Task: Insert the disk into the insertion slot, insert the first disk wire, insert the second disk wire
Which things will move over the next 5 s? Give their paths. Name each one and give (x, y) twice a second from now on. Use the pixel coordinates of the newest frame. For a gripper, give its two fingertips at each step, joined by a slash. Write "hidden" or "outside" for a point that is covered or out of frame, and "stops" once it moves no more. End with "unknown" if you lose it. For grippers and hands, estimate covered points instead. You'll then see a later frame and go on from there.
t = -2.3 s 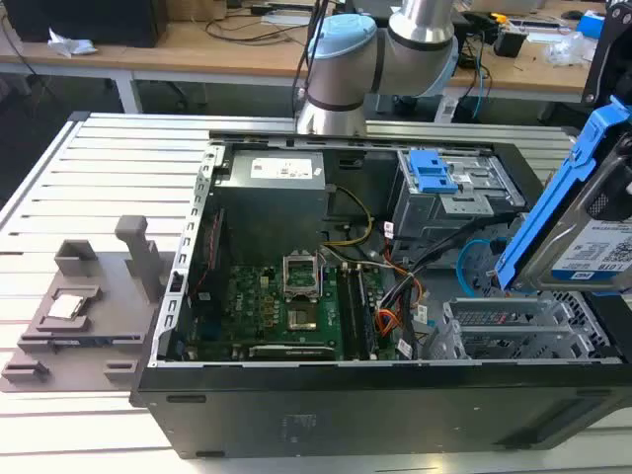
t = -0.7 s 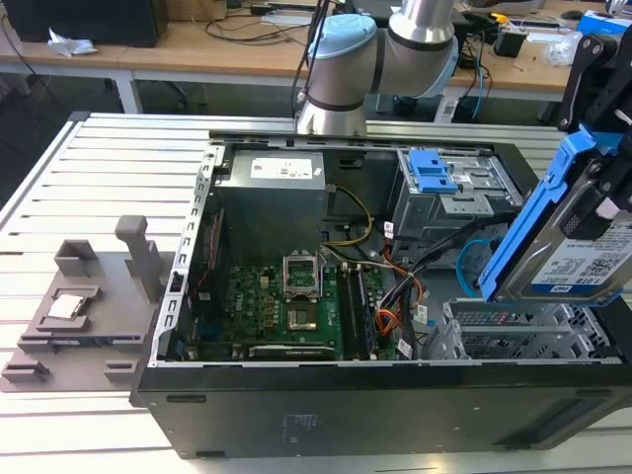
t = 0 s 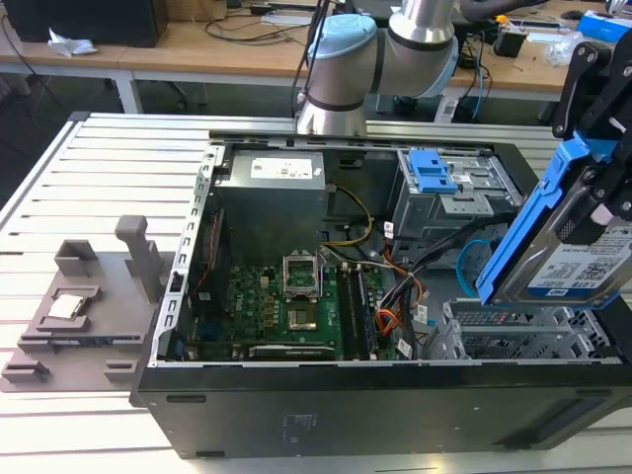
hard disk in blue caddy: (589, 228) (586, 231) (584, 233) (583, 235) (581, 237) (579, 240) (577, 243) (574, 246) (570, 250) (566, 254) (561, 252)
gripper: (554, 207)/(572, 234) (551, 210)/(569, 237) (549, 213)/(567, 240) (547, 216)/(564, 243) (545, 218)/(562, 245) (544, 220)/(560, 248) (542, 224)/(558, 251) (539, 228)/(554, 255) (535, 233)/(551, 260) (528, 237)/(543, 264) (523, 234)/(537, 260)

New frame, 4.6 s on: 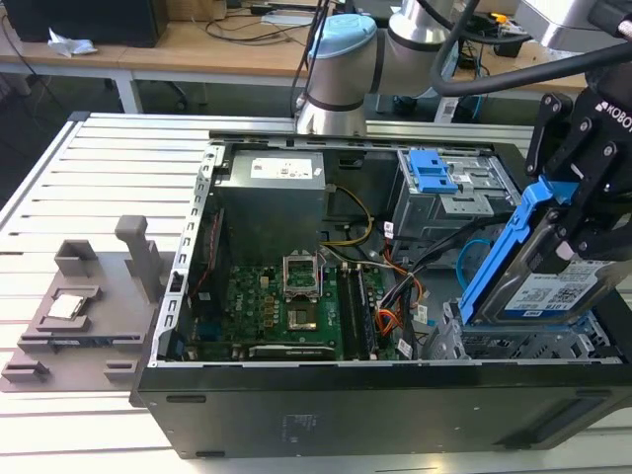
hard disk in blue caddy: (565, 255) (561, 253) (558, 255) (554, 262) (546, 273) (540, 283) (531, 294) (520, 307) (509, 319) (498, 332) (498, 332)
gripper: (527, 237)/(542, 264) (521, 235)/(536, 261) (519, 237)/(533, 263) (513, 245)/(527, 271) (507, 256)/(519, 281) (501, 264)/(514, 289) (496, 273)/(507, 298) (494, 275)/(506, 300) (493, 271)/(508, 303) (495, 278)/(504, 297) (499, 287)/(500, 288)

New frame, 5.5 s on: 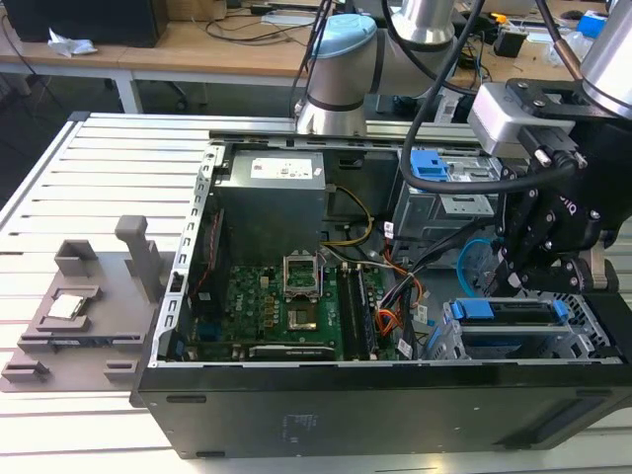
gripper: (499, 287)/(499, 288) (504, 288)/(504, 288) (525, 287)/(525, 288) (541, 287)/(541, 287) (554, 284)/(555, 284) (551, 274)/(551, 275) (549, 274)/(549, 274) (547, 273)/(548, 273) (543, 265)/(552, 281) (543, 262)/(553, 279) (524, 260)/(533, 277)

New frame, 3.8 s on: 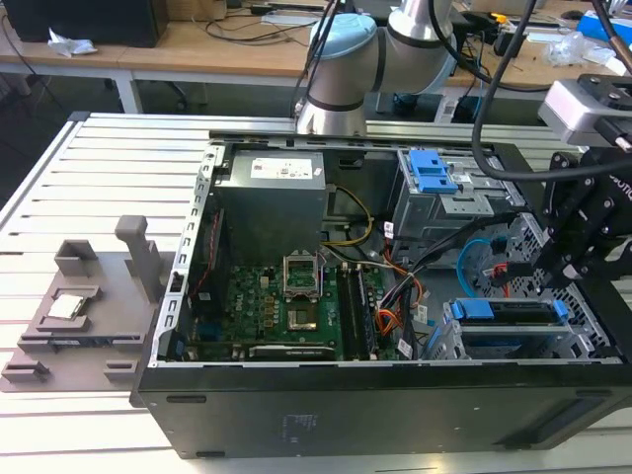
red and orange power cable with black plug: (508, 273) (508, 273) (508, 274) (508, 275) (507, 276) (507, 276) (507, 276) (509, 280) (512, 284) stops
gripper: (544, 267)/(551, 279) (544, 262)/(554, 279) (533, 261)/(542, 279) (519, 261)/(528, 278) (516, 264)/(524, 280) (516, 264)/(524, 281) (519, 270)/(521, 276) (521, 274)/(523, 279) (528, 287)/(531, 292) stops

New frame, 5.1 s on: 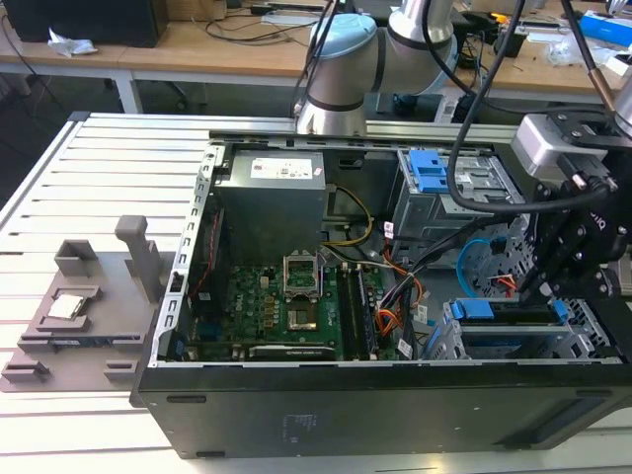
gripper: (529, 291)/(531, 297) (528, 292)/(531, 298) (528, 295)/(531, 301) (529, 297)/(532, 303) (529, 297)/(532, 303) (537, 281)/(543, 292) (552, 267)/(552, 267) (558, 261)/(558, 261) stops

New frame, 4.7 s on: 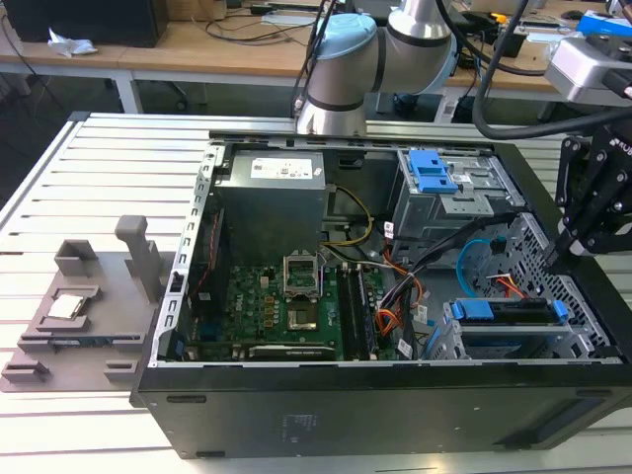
gripper: (558, 260)/(558, 261) (552, 250)/(565, 271) (551, 250)/(566, 272) (540, 240)/(557, 261) (526, 227)/(542, 247) (514, 226)/(529, 246) (496, 230)/(511, 250) (486, 237)/(500, 256) (488, 240)/(498, 254) (491, 246)/(495, 250) (503, 276)/(507, 281)

